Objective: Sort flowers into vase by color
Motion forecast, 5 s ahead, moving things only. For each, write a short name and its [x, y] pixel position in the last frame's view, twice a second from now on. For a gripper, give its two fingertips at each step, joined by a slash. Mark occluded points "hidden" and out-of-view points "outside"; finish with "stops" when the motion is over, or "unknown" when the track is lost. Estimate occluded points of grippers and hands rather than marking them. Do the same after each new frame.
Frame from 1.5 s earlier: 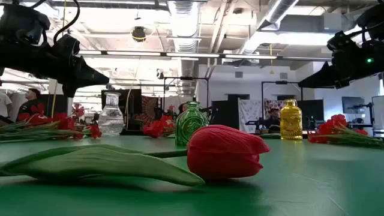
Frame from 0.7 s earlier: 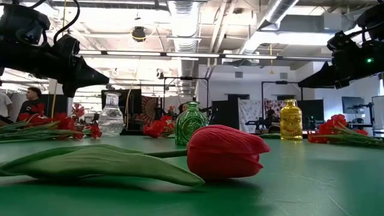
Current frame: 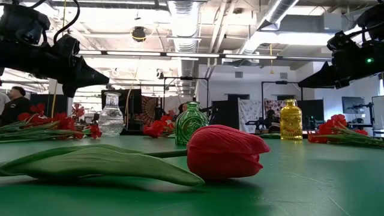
robot's left gripper: [108, 82]/[108, 82] [108, 82]/[108, 82] [108, 82]/[108, 82] [109, 80]/[109, 80] [111, 43]/[111, 43] [130, 30]/[131, 26] [160, 59]/[163, 52] [169, 62]/[173, 56] stops
robot's right gripper: [298, 86]/[298, 86] [298, 86]/[298, 86] [298, 86]/[298, 86] [297, 84]/[298, 84] [291, 58]/[292, 59] [267, 37]/[267, 38] [219, 61]/[221, 63] [214, 110]/[218, 113] [223, 124]/[227, 126] [235, 138]/[239, 138] [235, 138]/[239, 138]

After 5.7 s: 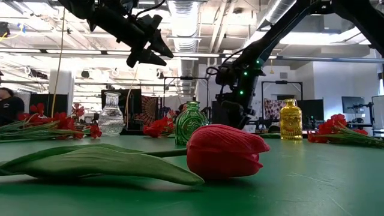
bunch of small red flowers: [187, 127] [188, 127] [193, 128] [193, 129] [193, 129] [193, 129] [193, 129] [193, 129] [191, 122] [200, 82] [227, 66]
robot's left gripper: [166, 64]/[173, 57] [166, 64]/[173, 57] [167, 63]/[173, 56] [169, 61]/[174, 54] [172, 57]/[177, 48] stops
robot's right gripper: [230, 135]/[234, 135] [239, 144]/[242, 144] [244, 138]/[244, 138] [233, 104]/[233, 104] [211, 107]/[213, 108] [212, 127]/[219, 129] [220, 138]/[228, 139] [220, 142]/[223, 141] [222, 126]/[223, 126] [222, 85]/[223, 85] [246, 66]/[246, 66]

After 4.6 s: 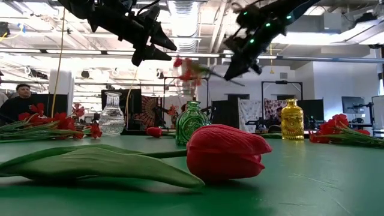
bunch of small red flowers: [203, 72] [233, 65] [263, 58] [272, 60] [274, 61] [272, 62] [268, 62] [264, 55] [256, 36] [255, 83] [255, 133]
robot's right gripper: [225, 78]/[225, 78] [253, 65]/[253, 65] [277, 72]/[278, 72] [283, 78]/[283, 78] [285, 79]/[285, 79] [281, 82]/[281, 82] [279, 82]/[279, 82] [279, 81]/[280, 81] [271, 59]/[271, 60] [257, 99]/[257, 99] [274, 146]/[275, 147]

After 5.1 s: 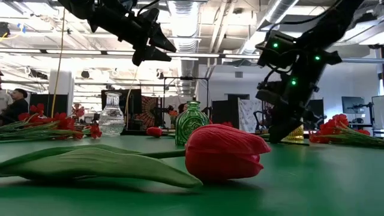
bunch of small red flowers: [255, 133] [254, 133] [254, 133] [226, 114] [229, 73] [257, 36] [279, 38] [278, 51] [277, 47] [276, 50] [280, 50]
robot's right gripper: [271, 143]/[273, 144] [249, 121]/[259, 125] [244, 147]/[255, 149] [238, 132]/[239, 132] [236, 77]/[237, 78] [262, 41]/[263, 41] [281, 56]/[283, 56] [279, 65]/[280, 65] [277, 60]/[278, 61] [279, 64]/[280, 64] [283, 67]/[284, 67]

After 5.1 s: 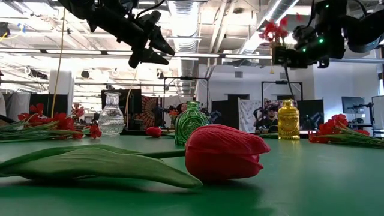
bunch of small red flowers: [281, 50] [281, 49] [276, 54] [270, 57] [272, 55] [270, 55] [283, 82] [277, 83] stops
robot's right gripper: [283, 64]/[284, 64] [281, 63]/[282, 63] [277, 71]/[278, 71] [275, 74]/[276, 74] [276, 72]/[279, 72] [275, 73]/[278, 73] [279, 74]/[290, 69] [281, 69]/[293, 64] [276, 73]/[286, 68] [289, 77]/[298, 78] [329, 110]/[345, 112]

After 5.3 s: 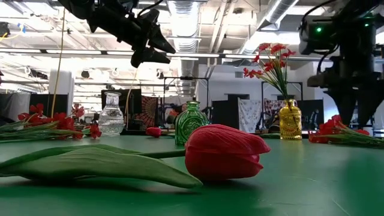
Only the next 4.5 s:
bunch of small red flowers: [347, 132] [325, 112] [303, 91] [297, 70] [312, 46] [316, 37] [305, 47] [297, 54] [295, 57] [295, 64]
robot's right gripper: [347, 126]/[364, 126] [367, 147]/[382, 143] [333, 130]/[335, 130] [281, 51]/[283, 52] [306, 28]/[307, 29] [317, 40]/[318, 40] [302, 48]/[303, 48] [296, 57]/[297, 57] [293, 58]/[294, 58] [294, 61]/[295, 61]

